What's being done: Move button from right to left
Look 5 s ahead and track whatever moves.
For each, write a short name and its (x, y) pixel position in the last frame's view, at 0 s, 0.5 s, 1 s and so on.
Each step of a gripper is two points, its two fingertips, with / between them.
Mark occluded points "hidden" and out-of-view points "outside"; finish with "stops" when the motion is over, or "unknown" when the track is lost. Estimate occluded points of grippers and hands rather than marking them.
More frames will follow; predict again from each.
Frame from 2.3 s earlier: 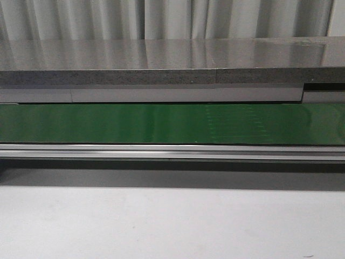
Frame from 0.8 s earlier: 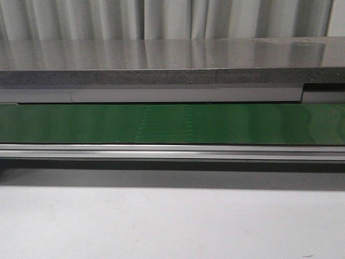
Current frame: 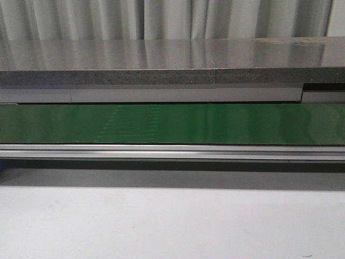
black push button with yellow cap: hidden hidden hidden (306, 115) (280, 115) (254, 115) (227, 115) (203, 115) (180, 115) (157, 115) (134, 115)

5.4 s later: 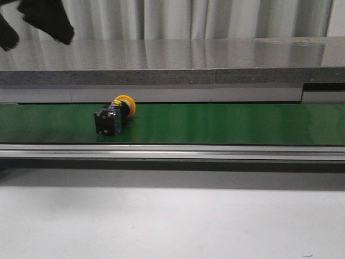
black push button with yellow cap: (114, 115) (90, 116) (85, 116) (47, 85) (20, 63) hidden hidden hidden hidden hidden hidden
black robot gripper: (9, 48)/(68, 43) (54, 103)/(107, 99) (72, 116)/(98, 115) (39, 89)/(59, 89) (11, 67)/(31, 66) outside outside outside outside outside outside

